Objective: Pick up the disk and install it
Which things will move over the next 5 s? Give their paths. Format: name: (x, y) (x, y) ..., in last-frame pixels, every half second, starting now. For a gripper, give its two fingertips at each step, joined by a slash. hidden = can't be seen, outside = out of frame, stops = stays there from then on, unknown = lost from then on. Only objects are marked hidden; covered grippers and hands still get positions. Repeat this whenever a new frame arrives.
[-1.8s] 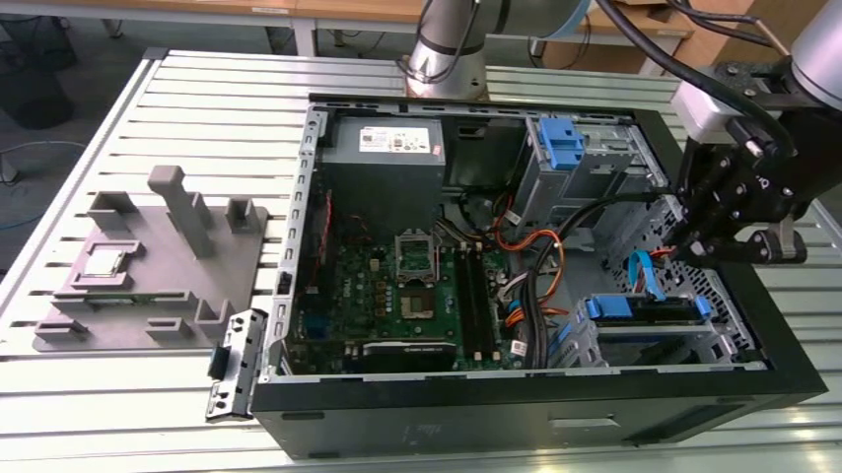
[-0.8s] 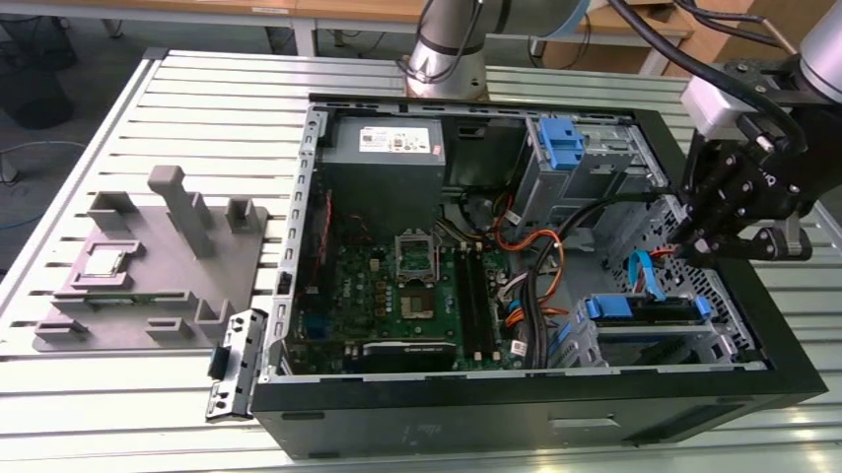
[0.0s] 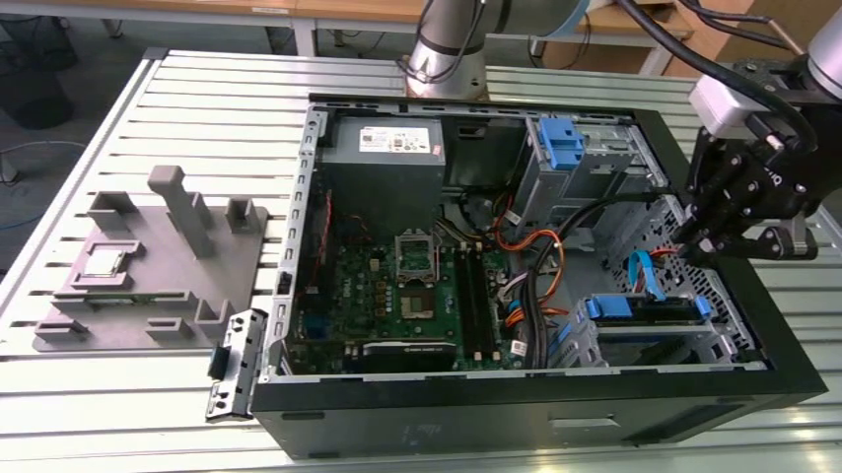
black power connector with colored wires: (683, 250) (684, 252) (685, 254) (687, 256) (688, 258) (687, 259) (685, 261) (683, 264) (678, 269) (672, 271) (670, 273)
gripper: (687, 241)/(692, 253) (690, 241)/(696, 254) (693, 243)/(699, 255) (696, 246)/(702, 259) (695, 251)/(701, 263) (695, 254)/(701, 266) (694, 257)/(701, 269) (691, 260)/(697, 272) (686, 263)/(692, 275) (678, 266)/(684, 278) (676, 267)/(682, 279)

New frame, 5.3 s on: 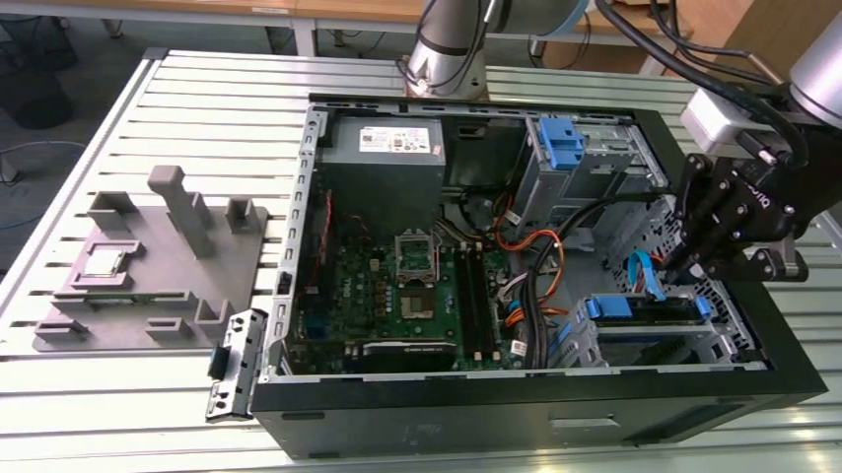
black power connector with colored wires: (670, 275) (671, 277) (673, 282) (675, 286) stops
gripper: (676, 268)/(683, 280) (678, 271)/(684, 284) (680, 275)/(686, 288) (682, 280)/(689, 292) (683, 282)/(690, 294) stops

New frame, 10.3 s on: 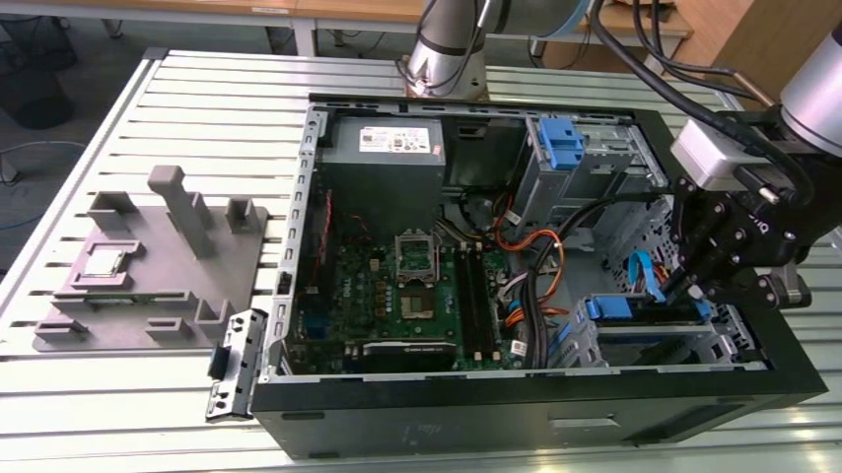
gripper: (677, 294)/(680, 300) (677, 294)/(680, 300) (675, 292)/(681, 303) (673, 288)/(684, 307) (673, 286)/(684, 305) (675, 284)/(686, 302) (674, 280)/(685, 299) stops

